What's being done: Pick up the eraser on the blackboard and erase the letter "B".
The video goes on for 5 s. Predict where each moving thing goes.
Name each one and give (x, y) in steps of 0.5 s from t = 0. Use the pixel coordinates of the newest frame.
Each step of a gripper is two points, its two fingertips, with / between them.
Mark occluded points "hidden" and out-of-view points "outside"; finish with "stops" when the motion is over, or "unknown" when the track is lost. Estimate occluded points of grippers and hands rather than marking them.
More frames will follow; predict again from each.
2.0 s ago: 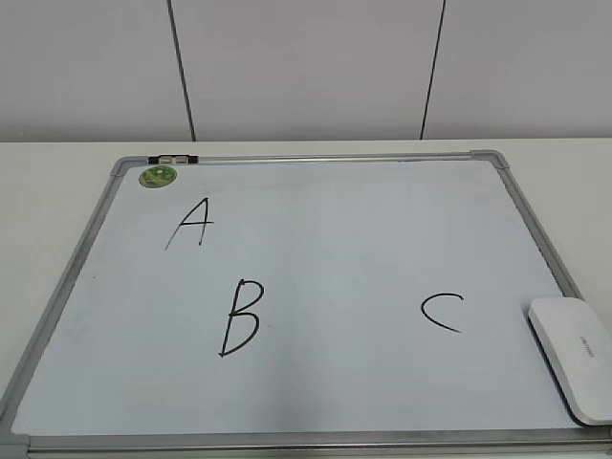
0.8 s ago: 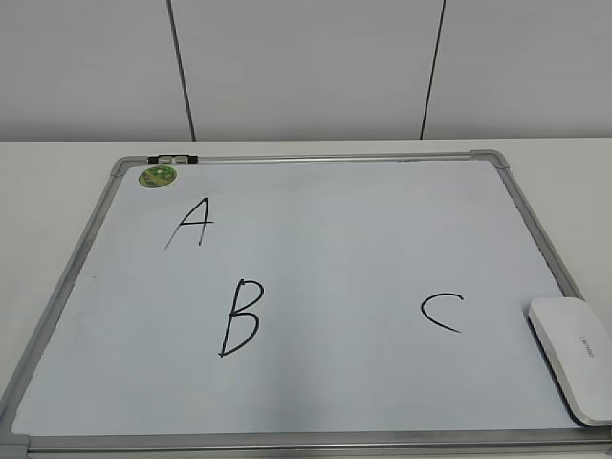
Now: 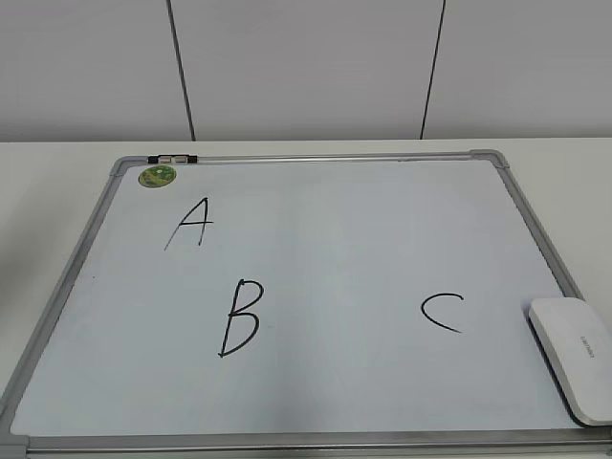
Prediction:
robot's left gripper: outside/(18, 180) (27, 221)/(81, 221) (70, 239)/(103, 238) (93, 233)/(114, 233) (99, 244)/(117, 243) (103, 250)/(120, 250) (114, 250)/(116, 250) stops

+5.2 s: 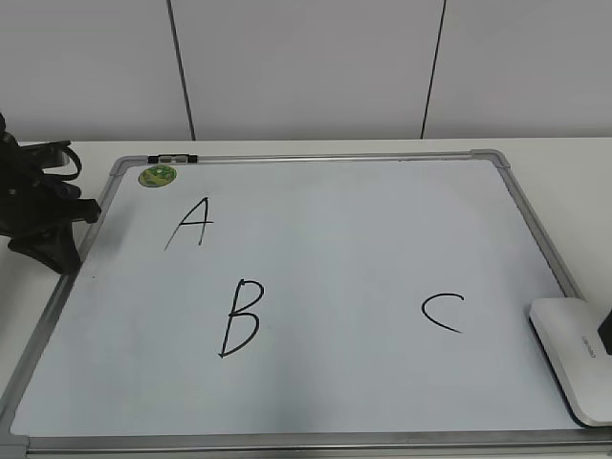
white board eraser: (580, 360) (580, 360) (580, 360) (580, 360) (580, 360) (580, 360) (584, 344) (570, 308) (465, 279) (329, 274) (275, 291)
robot's right gripper: outside (581, 348)/outside (561, 347)/outside (552, 362)/(610, 357) (550, 369)/(608, 364) (552, 370)/(606, 366) (553, 368)/(607, 363) (551, 327)/(604, 322) (443, 268)/(487, 252) (296, 292)/(338, 265) (250, 303)/(287, 273)

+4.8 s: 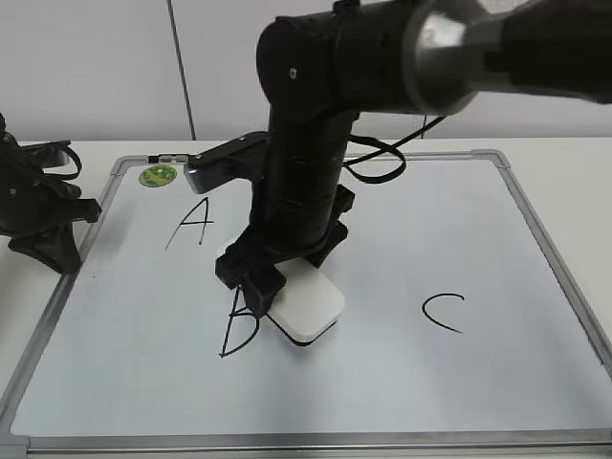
white board eraser: (281, 291) (267, 293) (267, 297) (265, 298) (215, 343) (196, 360) (201, 348) (220, 316) (234, 309) (250, 300) (265, 289)
robot's right gripper: (259, 306)/(297, 275) (249, 314)/(283, 283) (252, 316)/(285, 285) (252, 317)/(284, 285) (200, 367)/(233, 325) (183, 388)/(214, 339) (183, 373)/(214, 326) (210, 334)/(241, 294) (222, 328)/(253, 290) stops

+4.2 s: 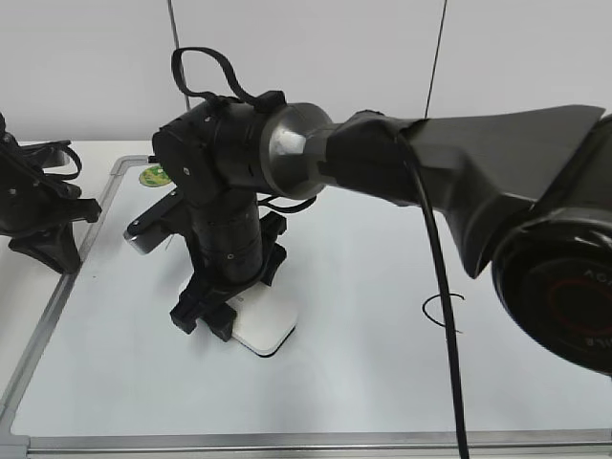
white board eraser: (239, 307) (254, 296) (270, 286) (285, 275) (286, 278) (227, 325) (203, 300) (277, 215) (386, 208) (493, 237) (549, 246)
robot's right gripper: (223, 329)/(254, 291) (225, 327)/(255, 289) (228, 326)/(257, 288) (273, 293)/(303, 262) (277, 292)/(309, 263) (214, 345)/(248, 307) (180, 338)/(213, 295) (236, 239)/(266, 199) (421, 208)/(456, 179) (529, 245)/(576, 234) (511, 246)/(558, 242)

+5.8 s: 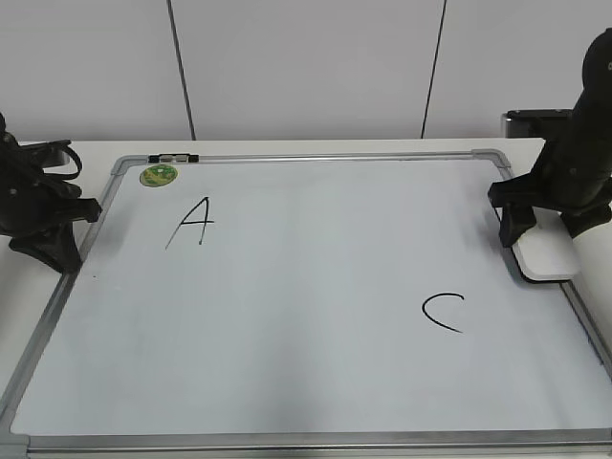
white board eraser: (538, 238) (533, 251) stops
robot's left gripper: (118, 249)/(118, 249) (118, 249)/(118, 249) (118, 249)/(118, 249) (115, 228)/(127, 227) (93, 137)/(127, 133) (52, 9)/(101, 5) outside outside outside outside outside
robot's right gripper: (507, 239)/(552, 235) (504, 253)/(550, 249) (504, 236)/(557, 232) (517, 160)/(570, 155) (527, 114)/(583, 111) outside outside outside outside outside outside

